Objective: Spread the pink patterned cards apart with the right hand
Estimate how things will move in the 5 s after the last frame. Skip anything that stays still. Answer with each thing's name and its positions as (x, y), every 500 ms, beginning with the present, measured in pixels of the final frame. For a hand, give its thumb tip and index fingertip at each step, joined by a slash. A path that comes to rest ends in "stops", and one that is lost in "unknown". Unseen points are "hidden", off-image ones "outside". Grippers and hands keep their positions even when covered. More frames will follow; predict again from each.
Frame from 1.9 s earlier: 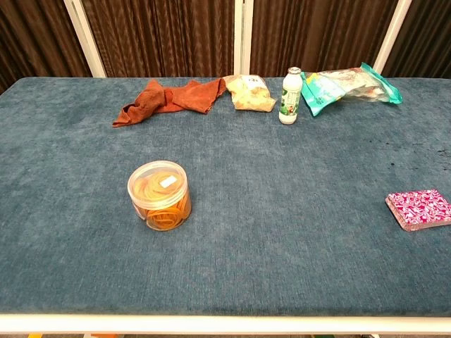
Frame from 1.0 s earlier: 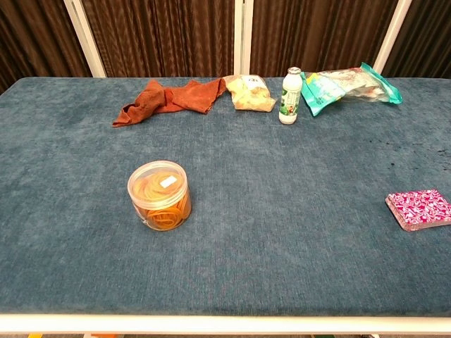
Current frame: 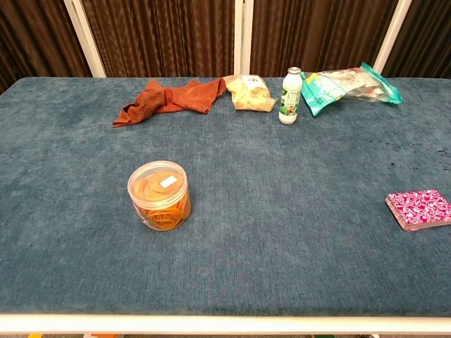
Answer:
pink patterned card stack: (421, 207) (421, 207) (421, 207) (421, 207) (421, 207) (421, 207) (421, 207) (422, 206) (423, 201) (413, 175) (390, 158)
right robot hand: outside (450, 214)/(412, 165) (435, 221)/(399, 172) (430, 224)/(394, 178) (432, 225)/(397, 182) (432, 227)/(399, 187) (430, 227)/(400, 191) (429, 224)/(402, 191) (430, 218)/(404, 186) (419, 192)/(396, 162) (395, 173)/(375, 145)

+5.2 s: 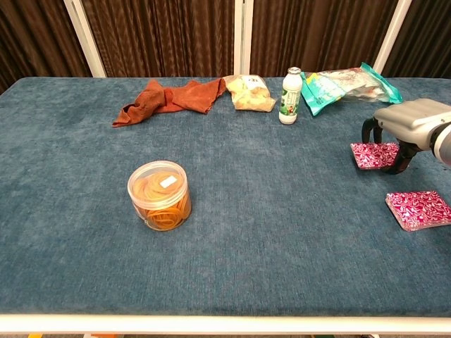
pink patterned card stack: (421, 209) (421, 209) (421, 209) (421, 209) (421, 209) (421, 209) (421, 209) (421, 209) (421, 208) (421, 204) (419, 200)
right robot hand: (383, 170)/(366, 143) (400, 178)/(369, 130) (443, 194)/(410, 155) (441, 220)/(405, 181) (433, 227)/(397, 188) (426, 228)/(393, 190) (423, 226)/(391, 192) (423, 227)/(393, 193) (422, 226)/(394, 193) (422, 223)/(395, 190) (421, 219)/(394, 186)

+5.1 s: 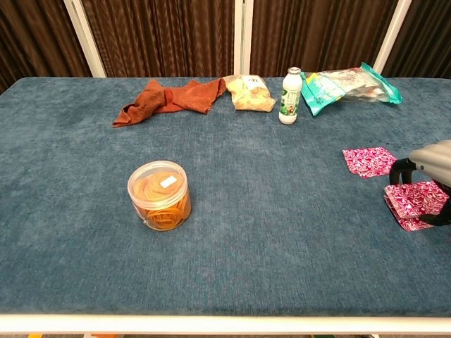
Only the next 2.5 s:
pink patterned card stack: (419, 199) (381, 175) (320, 177) (311, 184) stops
right robot hand: (421, 218)/(393, 185) (386, 193)/(359, 160) (321, 194)/(297, 165) (315, 202)/(283, 162) (352, 196)/(306, 133) (404, 184)/(353, 109)

